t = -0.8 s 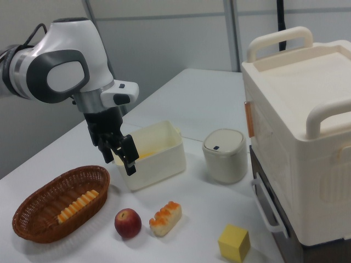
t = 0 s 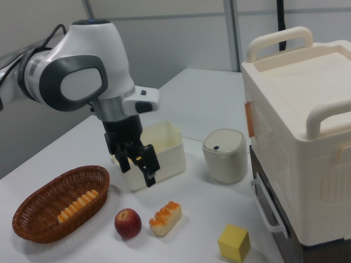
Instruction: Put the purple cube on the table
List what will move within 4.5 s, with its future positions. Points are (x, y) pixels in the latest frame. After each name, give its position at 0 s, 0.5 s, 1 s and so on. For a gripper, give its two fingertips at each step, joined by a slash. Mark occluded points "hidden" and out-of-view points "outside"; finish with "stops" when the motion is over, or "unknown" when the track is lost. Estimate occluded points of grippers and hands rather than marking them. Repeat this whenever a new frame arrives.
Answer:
gripper: (151, 185)/(128, 172) (183, 212)/(153, 196) (221, 256)/(186, 237) outside outside outside outside (210, 231)/(191, 226) (189, 204)/(164, 198) (155, 169)/(131, 164)

